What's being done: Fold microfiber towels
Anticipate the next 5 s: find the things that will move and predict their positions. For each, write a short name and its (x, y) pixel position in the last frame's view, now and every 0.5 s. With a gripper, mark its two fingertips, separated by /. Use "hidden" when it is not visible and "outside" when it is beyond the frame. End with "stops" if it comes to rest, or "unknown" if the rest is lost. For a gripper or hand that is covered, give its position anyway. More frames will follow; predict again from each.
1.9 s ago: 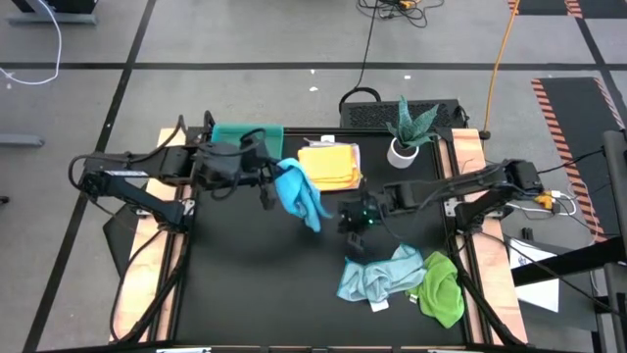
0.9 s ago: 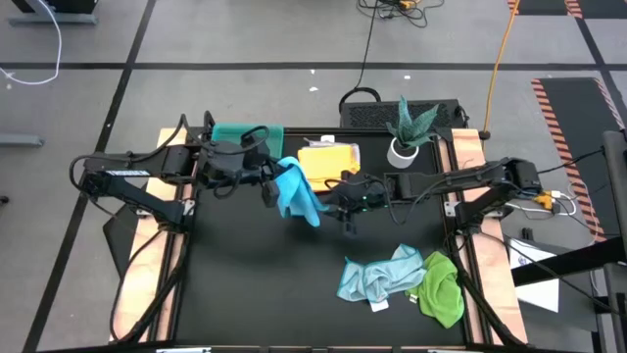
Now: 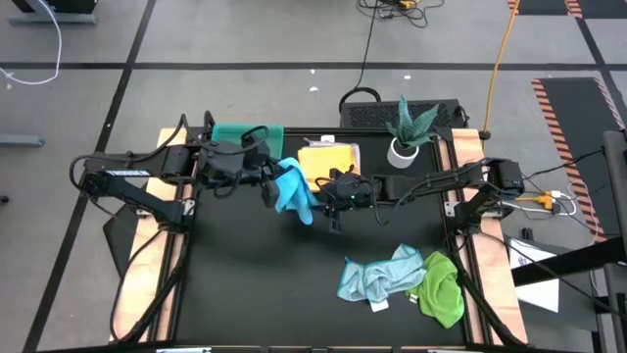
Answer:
bright blue microfiber towel: (294, 189) (294, 209) (309, 205) (319, 201) (322, 199) (321, 201) (319, 210) (317, 222) (315, 233) (313, 242) (312, 247)
robot's left gripper: (294, 166)/(294, 166) (280, 191)/(280, 191) (279, 199)/(279, 199) (286, 197)/(286, 197) (273, 196)/(273, 196) (281, 201)/(281, 201) (278, 178)/(278, 179) (275, 194)/(275, 194) (270, 255)/(270, 255) (273, 269)/(273, 271) (274, 258)/(275, 270)
robot's right gripper: (310, 207)/(311, 201) (342, 195)/(342, 195) (362, 180)/(362, 180) (373, 178)/(373, 178) (385, 172)/(385, 172) (382, 177)/(382, 177) (382, 160)/(382, 160) (386, 177)/(386, 177) (373, 245)/(373, 245) (370, 265)/(370, 265) (369, 260)/(369, 260)

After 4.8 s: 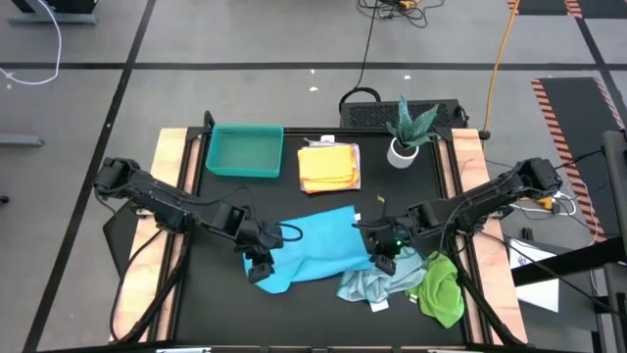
bright blue microfiber towel: (312, 247) (312, 248) (312, 247) (308, 241) (305, 234) stops
pale blue microfiber towel: (381, 277) (381, 277) (381, 277) (381, 277) (381, 277) (381, 277) (384, 276) (397, 273) (404, 269) stops
robot's left gripper: (272, 265)/(273, 274) (275, 232)/(280, 245) (269, 234)/(276, 246) (257, 225)/(264, 237) (254, 220)/(261, 232) (253, 200)/(261, 211) (257, 191)/(266, 202) (259, 192)/(267, 203) (260, 198)/(268, 209) (256, 240)/(264, 246) (249, 268)/(258, 270)
robot's right gripper: (370, 261)/(370, 261) (375, 258)/(375, 258) (373, 260)/(374, 256) (360, 247)/(361, 242) (358, 243)/(359, 239) (369, 258)/(369, 254) (370, 285)/(370, 285) (383, 291)/(383, 290) (379, 274)/(379, 274) (360, 233)/(360, 233) (360, 235)/(360, 235)

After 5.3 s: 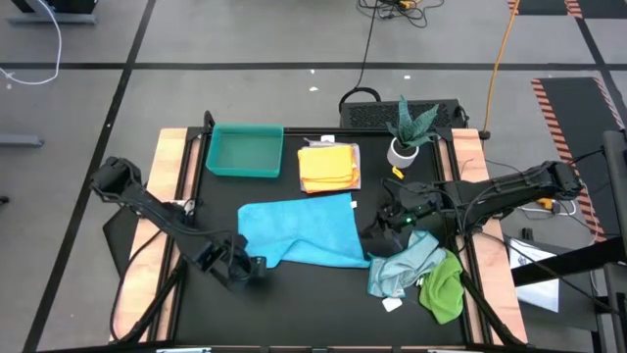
bright blue microfiber towel: (302, 230) (302, 230) (302, 230) (302, 231) (302, 247) (299, 262) (298, 262) (298, 262) (298, 262) (298, 262) (303, 259)
robot's left gripper: (250, 271)/(259, 272) (255, 259)/(263, 259) (254, 260)/(263, 260) (262, 256)/(263, 256) (262, 288)/(262, 289) (253, 306)/(256, 308) (242, 281)/(251, 286) (260, 250)/(268, 253) (258, 235)/(266, 239) (257, 226)/(265, 230) (257, 227)/(265, 231)
robot's right gripper: (361, 236)/(361, 236) (361, 236)/(361, 236) (361, 236)/(361, 236) (361, 236)/(361, 236) (360, 235)/(360, 235) (361, 235)/(361, 235) (351, 240)/(351, 240) (320, 242)/(320, 242) (319, 216)/(319, 216) (323, 218)/(323, 218) (340, 214)/(340, 214)

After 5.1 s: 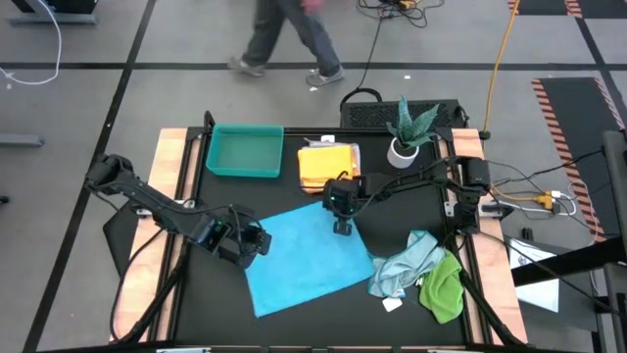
bright blue microfiber towel: (305, 258) (317, 250) stops
robot's left gripper: (257, 228)/(265, 231) (254, 226)/(262, 230) (263, 213)/(270, 217) (272, 213)/(275, 217) (261, 210)/(261, 210) (260, 208)/(260, 208) (263, 202)/(264, 203) (266, 200)/(267, 201) (267, 201)/(268, 201) (271, 202)/(271, 203) (271, 204)/(271, 205)
robot's right gripper: (346, 216)/(346, 216) (359, 219)/(359, 219) (349, 222)/(349, 222) (341, 209)/(341, 209) (345, 199)/(345, 199) (348, 206)/(348, 206) (381, 257)/(381, 257) (389, 277)/(389, 277) (412, 282)/(412, 282) (374, 240)/(376, 239) (368, 208)/(373, 205)

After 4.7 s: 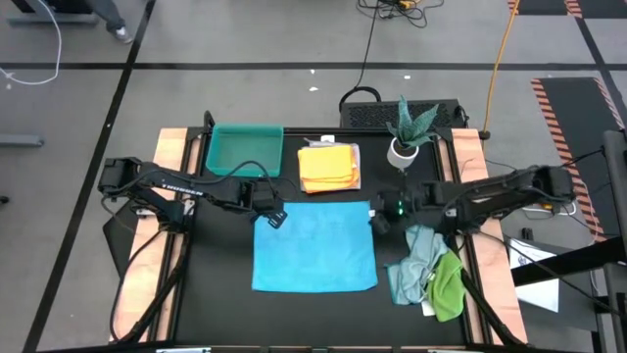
robot's left gripper: (271, 203)/(271, 203) (269, 207)/(271, 209) (249, 201)/(258, 207) (252, 204)/(261, 209) (252, 203)/(261, 208) (254, 202)/(263, 207) (255, 206)/(264, 211) (257, 206)/(266, 210) (260, 206)/(266, 210) (265, 205)/(265, 206) (267, 205)/(267, 205)
robot's right gripper: (368, 224)/(372, 221) (368, 207)/(372, 204) (367, 204)/(371, 201) (361, 205)/(365, 202) (362, 207)/(366, 204) (366, 206)/(371, 203) (363, 205)/(368, 203) stops

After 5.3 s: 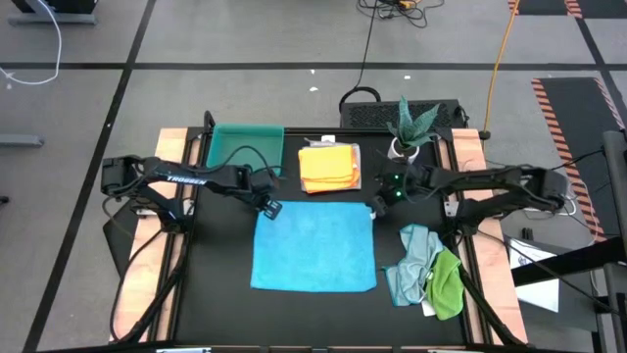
bright blue microfiber towel: (315, 247) (313, 248) (312, 255) (312, 262) (311, 267) (310, 271) stops
robot's left gripper: (266, 204)/(266, 204) (262, 209)/(262, 209) (258, 214)/(258, 214) (253, 234)/(253, 234) (247, 250)/(247, 250) (247, 269)/(247, 270) (249, 273)/(251, 277) (254, 251)/(261, 259) (265, 262)/(269, 267) (259, 287)/(259, 287) (264, 275)/(264, 276)
robot's right gripper: (365, 204)/(365, 204) (368, 213)/(368, 213) (367, 224)/(367, 224) (370, 248)/(370, 248) (369, 267)/(369, 267) (369, 272)/(369, 272) (373, 280)/(374, 279) (364, 273)/(366, 268) (356, 256)/(357, 252) stops

